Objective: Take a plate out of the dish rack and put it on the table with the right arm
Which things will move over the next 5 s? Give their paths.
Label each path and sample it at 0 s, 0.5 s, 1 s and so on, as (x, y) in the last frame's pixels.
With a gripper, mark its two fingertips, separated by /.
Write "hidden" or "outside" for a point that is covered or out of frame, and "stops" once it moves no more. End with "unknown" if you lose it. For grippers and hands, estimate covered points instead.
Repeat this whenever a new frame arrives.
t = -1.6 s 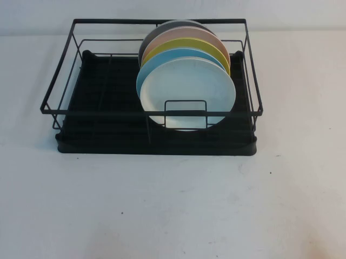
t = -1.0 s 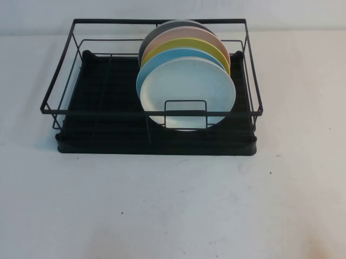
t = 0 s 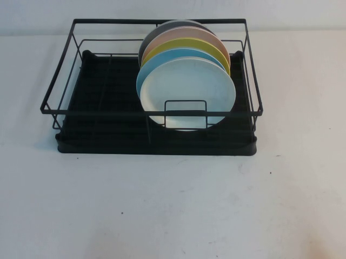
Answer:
robot's right gripper: outside outside outside outside outside outside (300, 117)/(300, 117) (234, 85)/(238, 80) (219, 82)/(227, 70) (218, 78)/(226, 65) (215, 84)/(223, 73)

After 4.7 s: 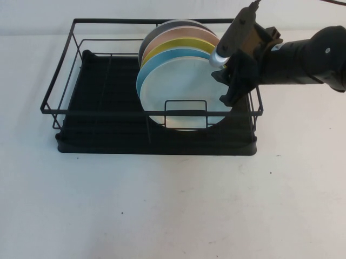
white plate: (188, 94) (187, 83) (187, 71) (188, 53) (186, 61) (184, 132) (186, 179) (188, 195) stops
robot's right gripper: (216, 76)/(224, 64) (215, 84)/(222, 74) (220, 72)/(221, 71) (231, 25)/(232, 24) (236, 5)/(237, 4) (237, 124)/(238, 124) (231, 184)/(232, 184) (230, 187)/(233, 187) (235, 171)/(243, 171) (288, 144)/(288, 144) (329, 152)/(329, 152)

